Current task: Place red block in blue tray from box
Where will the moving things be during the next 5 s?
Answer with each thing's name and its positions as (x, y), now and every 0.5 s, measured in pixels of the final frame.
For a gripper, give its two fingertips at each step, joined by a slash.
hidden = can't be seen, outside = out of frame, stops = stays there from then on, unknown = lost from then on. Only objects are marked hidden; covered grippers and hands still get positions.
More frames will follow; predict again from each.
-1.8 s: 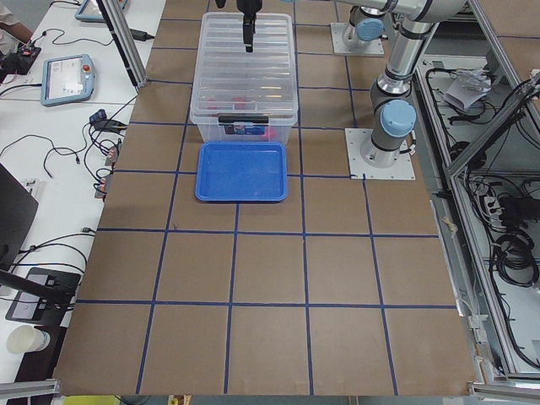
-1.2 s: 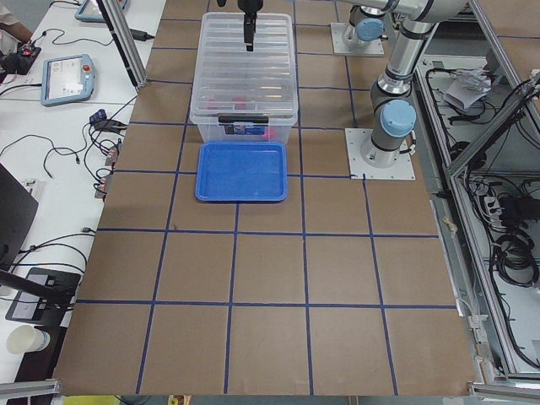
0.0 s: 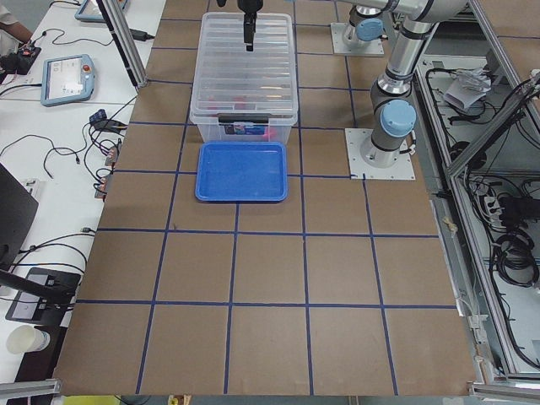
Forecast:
clear plastic box lid: (245, 63) (245, 60) (245, 57) (246, 51) (246, 41) (246, 35) (246, 32) stops
black robot gripper: (250, 51)/(250, 46) (251, 57)/(251, 51) (252, 62)/(252, 57) (252, 67)/(252, 61) (251, 70)/(251, 64) (248, 77)/(248, 71) (243, 87)/(243, 81) (238, 97)/(238, 91) (236, 106)/(236, 99) (238, 113)/(238, 106) (240, 120)/(240, 113)

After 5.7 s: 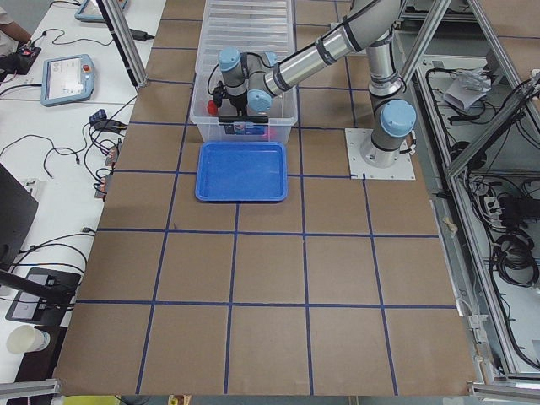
red block: hidden (240, 114) (239, 117) (237, 123) (235, 129) (235, 145) (237, 169) (237, 172) stops
black robot gripper: (243, 129)/(243, 123) (239, 120)/(239, 115) (236, 121)/(236, 116) (234, 128)/(234, 123) (231, 135)/(232, 129) (232, 151)/(232, 145) (234, 173)/(234, 168) (235, 145)/(236, 139) (237, 110)/(237, 105) (239, 76)/(239, 71) (241, 70)/(241, 64)

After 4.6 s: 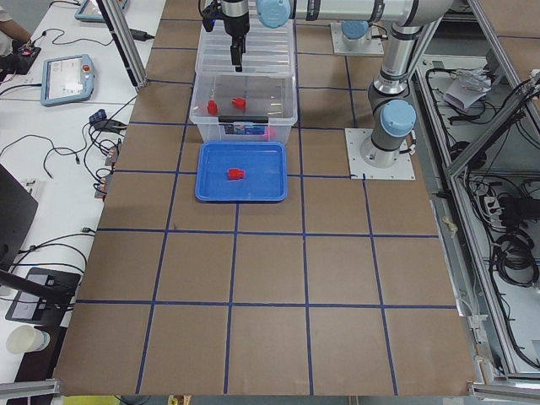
clear plastic box lid: (246, 29) (246, 30) (246, 31) (246, 39) (246, 50) (246, 58) (245, 61) stops

